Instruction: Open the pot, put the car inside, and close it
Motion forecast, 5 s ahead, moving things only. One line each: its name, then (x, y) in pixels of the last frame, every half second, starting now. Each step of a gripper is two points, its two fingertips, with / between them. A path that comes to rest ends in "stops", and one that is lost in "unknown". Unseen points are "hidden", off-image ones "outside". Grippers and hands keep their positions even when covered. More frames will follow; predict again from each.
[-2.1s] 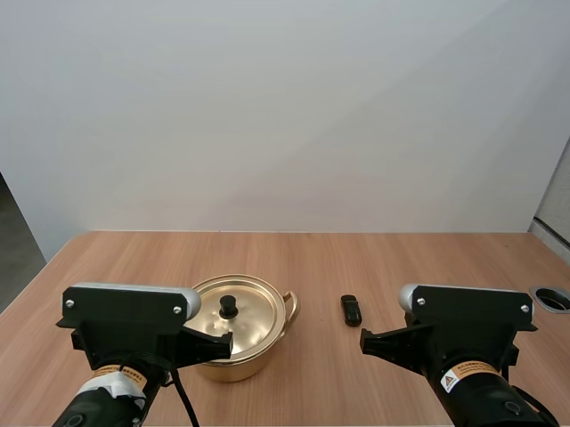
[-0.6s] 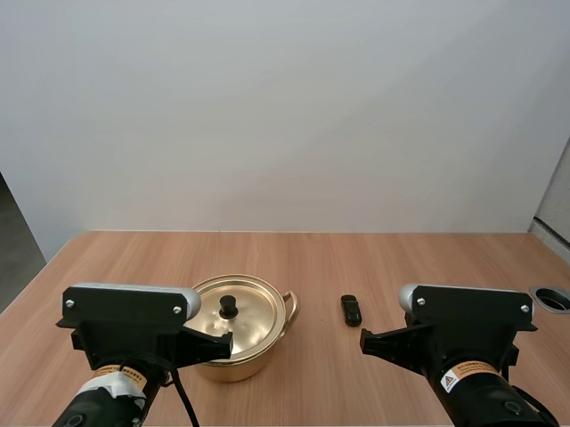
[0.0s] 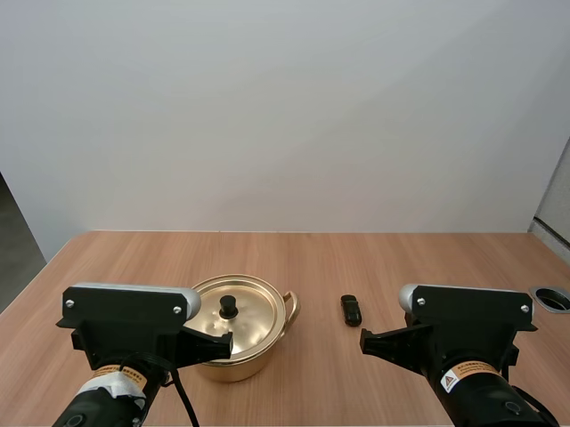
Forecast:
gold pot lid with black knob: (228, 318) (228, 318) (228, 318) (228, 318) (228, 318) (228, 318) (228, 318) (228, 318) (228, 318) (228, 318) (228, 279)
robot's left gripper: (181, 302)/(182, 302) (181, 302)/(182, 302) (181, 302)/(182, 302) (181, 302)/(182, 302) (180, 297)/(181, 297) (114, 194)/(114, 195) (155, 216)/(155, 216) (200, 243)/(220, 252) (213, 280)/(245, 289) (211, 296)/(242, 306) (219, 289)/(233, 294)
robot's right gripper: (416, 316)/(416, 316) (416, 316)/(416, 316) (416, 316)/(416, 316) (416, 316)/(416, 316) (412, 316)/(412, 316) (436, 250)/(436, 250) (473, 241)/(473, 241) (421, 268)/(421, 268) (398, 264)/(398, 264) (398, 264)/(398, 264) (393, 271)/(393, 271)

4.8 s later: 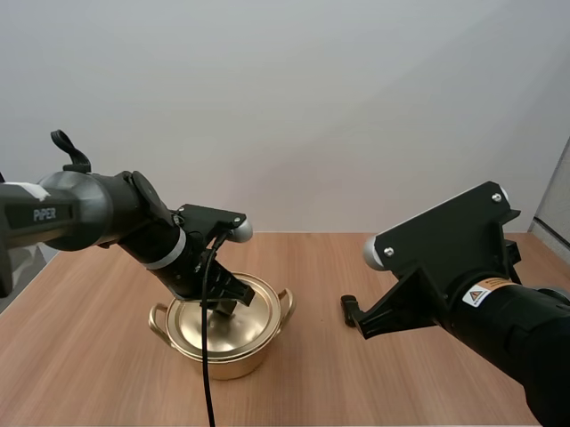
gold pot lid with black knob: (224, 316) (235, 224) (201, 105) (201, 103) (200, 101) (196, 101) (192, 101) (188, 102) (188, 105) (205, 201) (219, 270)
black toy car: (351, 310) (351, 310) (351, 310) (351, 310) (346, 304) (324, 272) (282, 246) (237, 296) (226, 341) (224, 348) (224, 348)
robot's left gripper: (218, 301)/(233, 307) (227, 215)/(243, 220) (182, 96)/(208, 102) (181, 93)/(207, 97) (181, 93)/(207, 97) (180, 93)/(205, 97) (169, 91)/(195, 95) (167, 94)/(194, 97) (168, 96)/(195, 100) (192, 191)/(211, 194) (208, 281)/(223, 284)
robot's right gripper: (397, 265)/(397, 265) (387, 260)/(389, 259) (356, 238)/(389, 231) (345, 288)/(373, 284) (343, 314)/(369, 310) (341, 299)/(358, 295) (269, 253)/(284, 245) (243, 313)/(255, 302) (237, 326)/(252, 310) (321, 240)/(321, 240) (367, 218)/(367, 218)

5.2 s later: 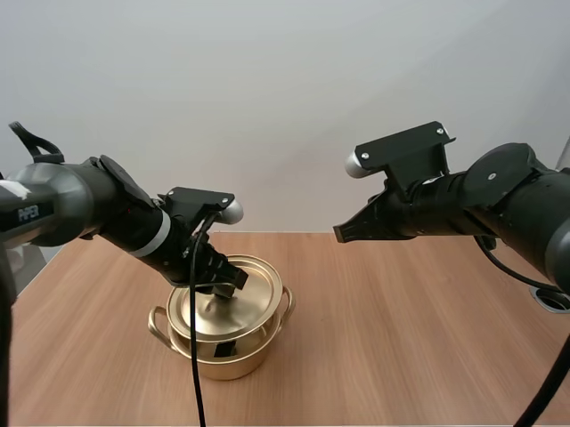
gold pot lid with black knob: (224, 298) (223, 307) (226, 316) stops
robot's left gripper: (218, 285)/(232, 290) (216, 294)/(229, 300) (219, 298)/(236, 306) (217, 248)/(247, 263) (190, 223)/(232, 228) (145, 281)/(191, 281) (154, 289)/(200, 291) (169, 296)/(176, 297) (174, 283)/(174, 283) stops
robot's right gripper: (367, 217)/(367, 217) (368, 217)/(368, 217) (369, 217)/(369, 217) (374, 214)/(374, 214) (413, 248)/(413, 248) (428, 295)/(428, 295) (418, 289)/(418, 289) (426, 278)/(426, 278) (424, 279)/(424, 279) (411, 286)/(411, 286) (401, 289)/(401, 289)

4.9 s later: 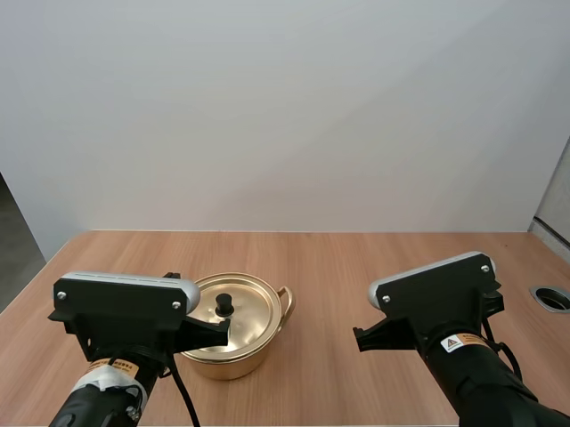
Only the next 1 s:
robot's right gripper: (404, 290)/(404, 290) (403, 283)/(403, 283) (410, 307)/(410, 307)

